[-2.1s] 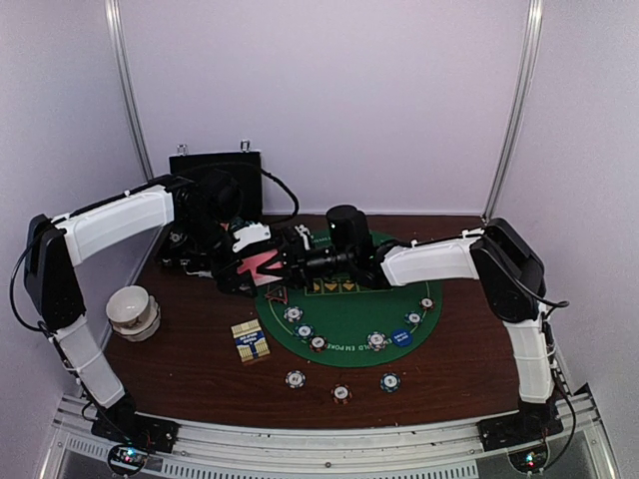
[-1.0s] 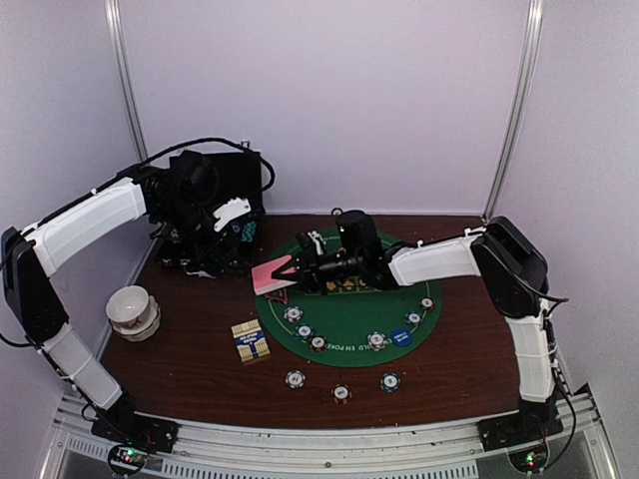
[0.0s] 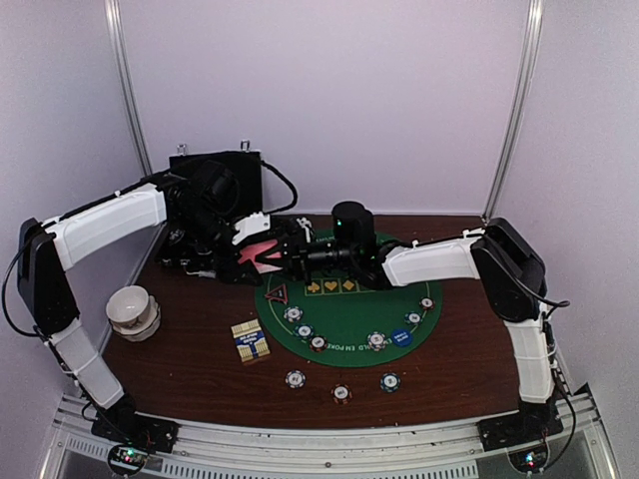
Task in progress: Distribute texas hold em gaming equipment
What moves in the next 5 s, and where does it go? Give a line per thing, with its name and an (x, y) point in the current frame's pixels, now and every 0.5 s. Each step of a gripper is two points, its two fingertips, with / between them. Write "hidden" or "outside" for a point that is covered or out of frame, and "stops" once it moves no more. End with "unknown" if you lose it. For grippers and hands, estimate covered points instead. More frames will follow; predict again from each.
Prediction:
red-backed card deck: (261, 257) (261, 260) (260, 261) (258, 270) (257, 275) (257, 278) (256, 278) (254, 279) (251, 280) (246, 278) (246, 277)
red-backed playing card: hidden hidden hidden hidden hidden (258, 276) (258, 276) (262, 275) (285, 263) (297, 259) (278, 284)
robot's left gripper: (261, 257)/(262, 285) (262, 254)/(263, 285) (261, 260)/(261, 284) (259, 267)/(257, 291) (256, 273)/(254, 296) (254, 274)/(252, 298) (253, 273)/(251, 297) (251, 274)/(249, 299) (249, 275)/(248, 299) (242, 273)/(242, 297) (242, 272)/(242, 297)
robot's right gripper: (257, 260)/(258, 265) (256, 265)/(258, 270) (256, 265)/(258, 270) (255, 269)/(260, 281) (256, 275)/(263, 287) (263, 275)/(269, 284) (267, 273)/(273, 282) (276, 278)/(277, 280) (297, 265)/(297, 265) (308, 257)/(308, 257) (286, 283)/(286, 284)

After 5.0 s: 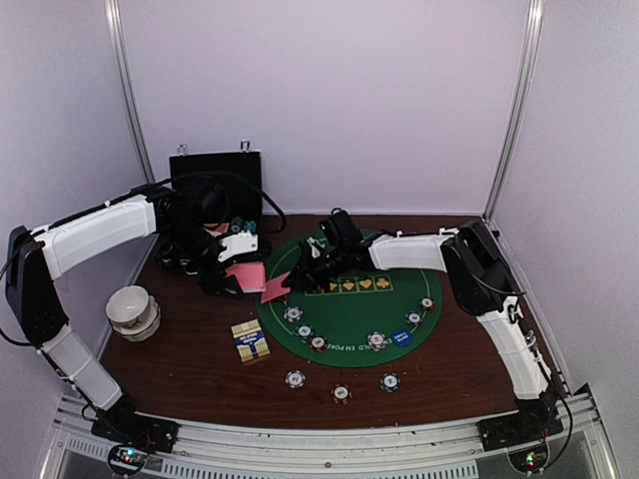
red-backed playing card: hidden hidden hidden hidden hidden hidden (256, 269) (256, 269) (256, 269) (266, 261) (307, 244)
robot's right gripper: (285, 284)/(286, 285) (296, 289)/(307, 294) (289, 258)/(307, 275) (264, 259)/(279, 280) (250, 267)/(264, 287) (246, 270)/(257, 287) (259, 268)/(267, 282) (269, 265)/(274, 273) (270, 265)/(273, 271) (271, 266)/(271, 266) (316, 247)/(316, 247)

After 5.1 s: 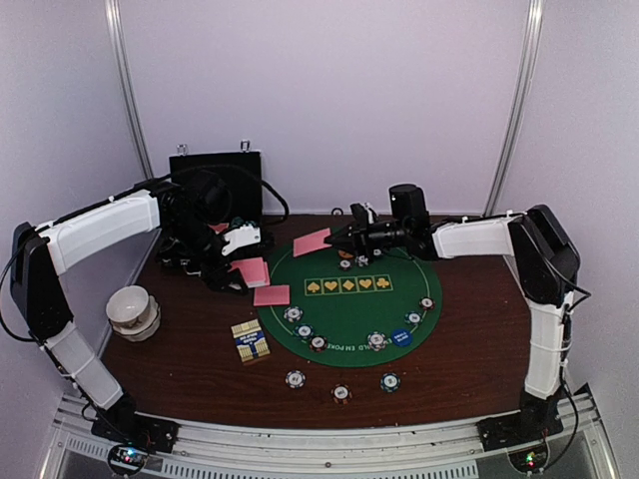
red-backed playing card: (313, 242) (336, 228) (337, 249) (341, 252) (344, 254) (346, 255) hidden hidden hidden hidden hidden
robot's right gripper: (326, 242)/(326, 242) (348, 226)/(348, 226) (346, 247)/(346, 247) (347, 233)/(358, 240) (339, 221)/(358, 232) (280, 246)/(297, 264) (263, 258)/(277, 277) (247, 262)/(259, 282) (246, 267)/(257, 284) (257, 265)/(268, 279) (266, 262)/(275, 275)

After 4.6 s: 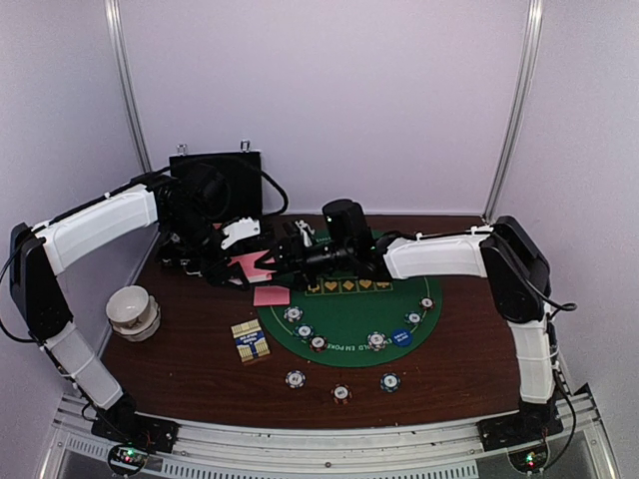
red-backed playing card: (254, 264) (256, 263) (256, 263) (257, 263) (280, 259) (322, 276) (365, 311) (375, 318) (381, 322) (387, 325) (387, 325)
robot's right gripper: (258, 265)/(268, 279) (267, 262)/(277, 274) (267, 257)/(272, 266) (269, 264)/(271, 267) (284, 254)/(284, 254) (355, 260)/(355, 260) (379, 307)/(379, 307) (385, 306)/(385, 306) (402, 316)/(402, 316) (403, 310)/(414, 318) (354, 273)/(375, 286)

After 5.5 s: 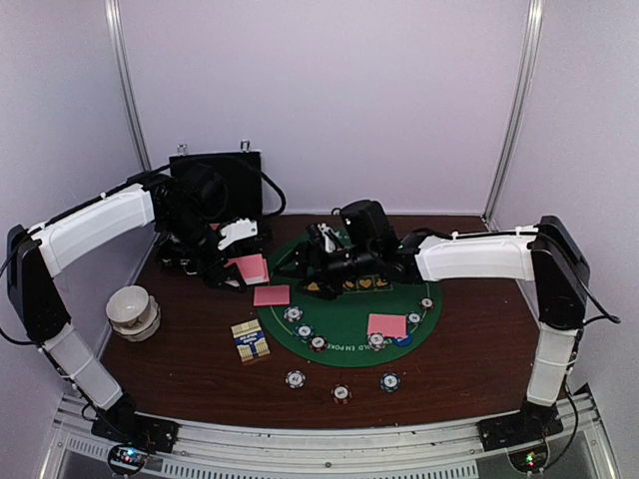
red-backed playing card: hidden hidden hidden hidden (252, 266) (257, 265) (259, 264) (276, 250) (295, 247) (273, 281) (273, 289)
robot's right gripper: (275, 271)/(294, 288) (260, 265)/(276, 285) (247, 262)/(261, 283) (240, 271)/(254, 291) (254, 268)/(263, 284) (261, 266)/(268, 279) (265, 262)/(269, 269) (284, 255)/(284, 255) (303, 249)/(303, 249) (280, 283)/(280, 283) (278, 284)/(286, 290)

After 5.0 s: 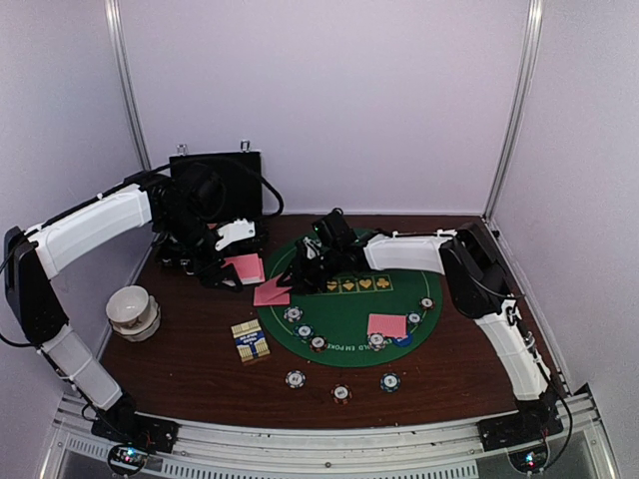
robot's right gripper: (278, 284)/(286, 289) (285, 271)/(301, 280) (293, 263)/(309, 277) (262, 253)/(276, 271) (248, 260)/(263, 278) (237, 270)/(251, 287) (245, 268)/(255, 282) (258, 262)/(267, 274) (263, 258)/(268, 264) stops

